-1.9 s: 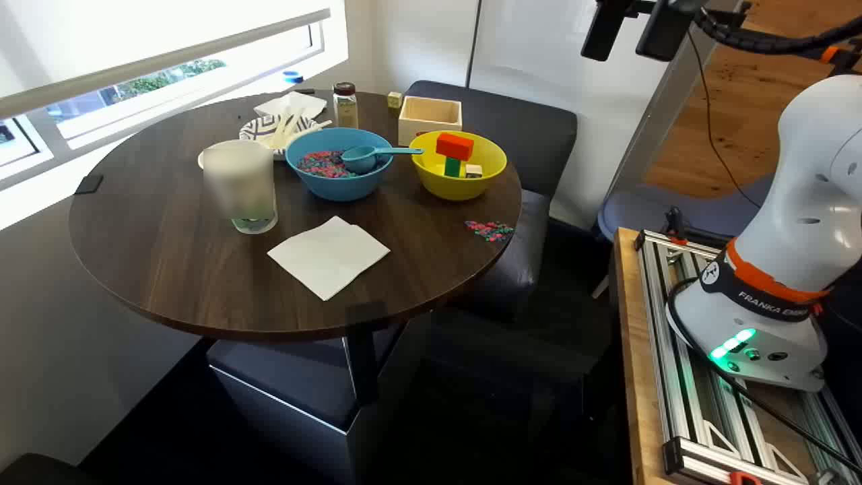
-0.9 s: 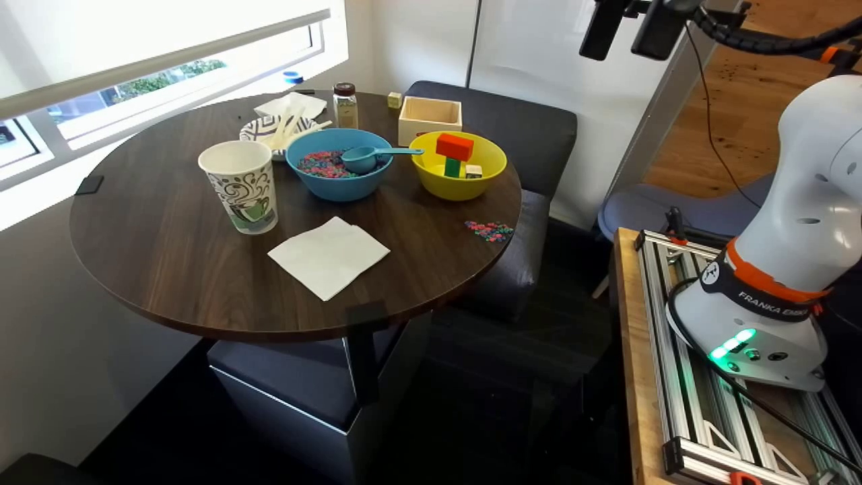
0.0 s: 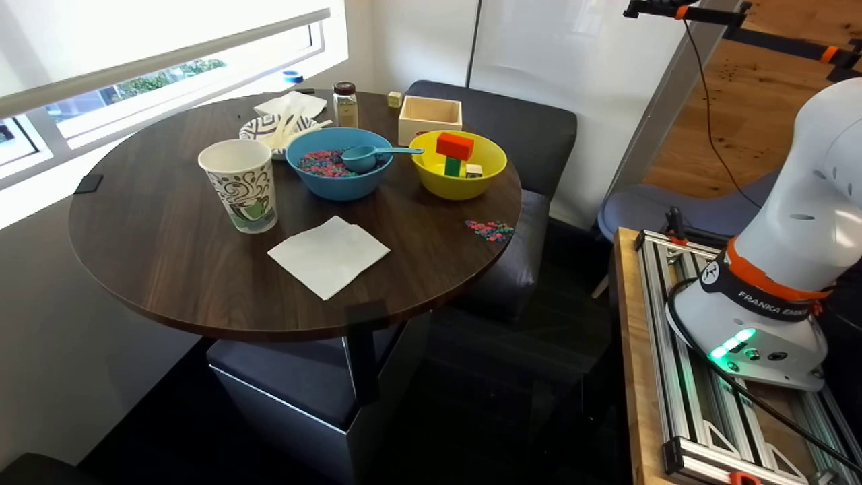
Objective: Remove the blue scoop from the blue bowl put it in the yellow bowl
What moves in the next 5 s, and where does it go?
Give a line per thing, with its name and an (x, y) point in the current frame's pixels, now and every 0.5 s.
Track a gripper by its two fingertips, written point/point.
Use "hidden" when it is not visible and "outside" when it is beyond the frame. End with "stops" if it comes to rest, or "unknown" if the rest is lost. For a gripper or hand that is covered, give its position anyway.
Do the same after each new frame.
gripper: outside outside (437, 47)/(386, 56) (436, 56)/(383, 66) (437, 76)/(401, 91) (446, 70)/(422, 90) (434, 93)/(423, 118) (432, 98)/(421, 123) (424, 131)/(418, 152) (409, 133)/(403, 154) (407, 136)/(402, 156)

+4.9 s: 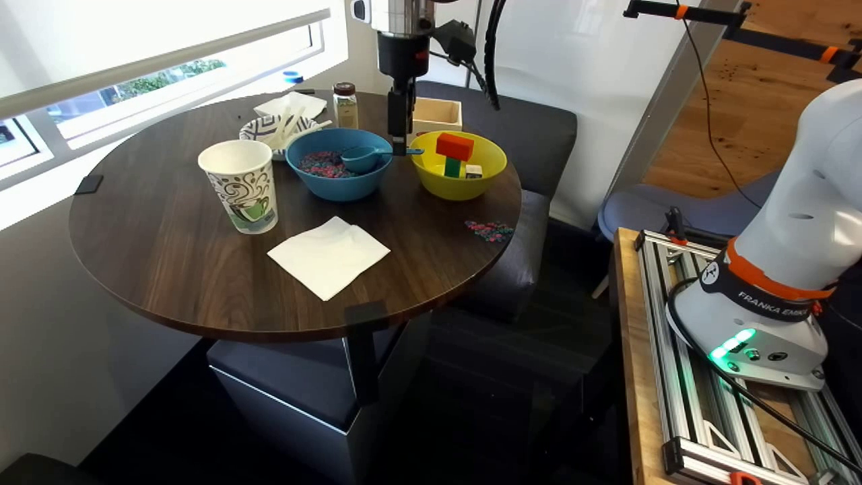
blue scoop: (376, 156) (375, 155) (374, 153) (377, 129) (409, 77) (473, 42) (514, 55) (523, 74) (531, 97) (529, 110) (516, 113)
gripper: (406, 133)/(401, 155) (406, 145)/(403, 158) (403, 150)/(402, 157) (404, 128)/(404, 135) (431, 65)/(431, 70) (508, 26)/(510, 31) (546, 41)/(552, 44) (544, 49)/(551, 52) (550, 75)/(557, 79) (547, 86)/(555, 90) (532, 90)/(540, 96)

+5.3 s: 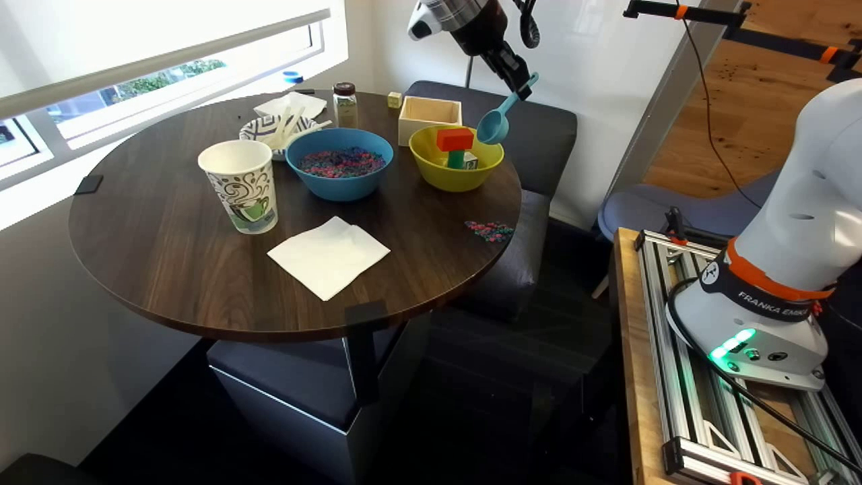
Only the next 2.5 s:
blue scoop: (504, 113) (494, 113) (495, 115) (498, 132) (494, 150) (490, 151)
red block: (455, 139) (455, 139) (455, 139) (454, 138) (446, 150) (440, 163)
gripper: (518, 88)/(525, 94) (505, 87)/(512, 93) (508, 89)/(515, 95) (507, 91)/(516, 96) (498, 85)/(521, 100) (494, 75)/(522, 91)

